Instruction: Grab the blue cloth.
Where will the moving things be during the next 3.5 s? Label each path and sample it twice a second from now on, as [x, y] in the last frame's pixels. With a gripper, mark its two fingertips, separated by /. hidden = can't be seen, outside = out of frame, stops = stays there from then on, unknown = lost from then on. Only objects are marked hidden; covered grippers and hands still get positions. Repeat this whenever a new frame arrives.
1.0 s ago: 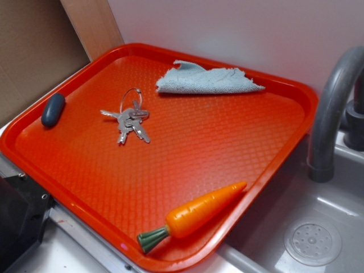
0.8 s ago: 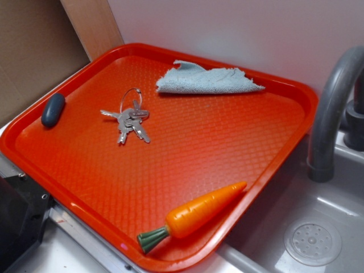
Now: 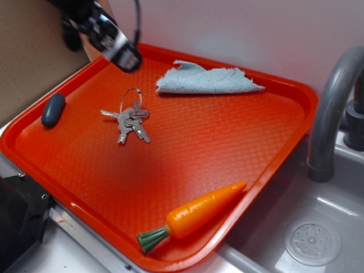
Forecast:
light blue cloth: [206, 81] [206, 81] [206, 81] [206, 81] [206, 81] [206, 81] [208, 78] [210, 75]
robot's right gripper: [103, 26]/[125, 48] [121, 36]/[141, 56] [135, 50]/[153, 71] [165, 87]/[178, 111] [157, 58]/[174, 78] [167, 81]/[181, 101] [177, 76]/[190, 90] [181, 77]/[189, 85]

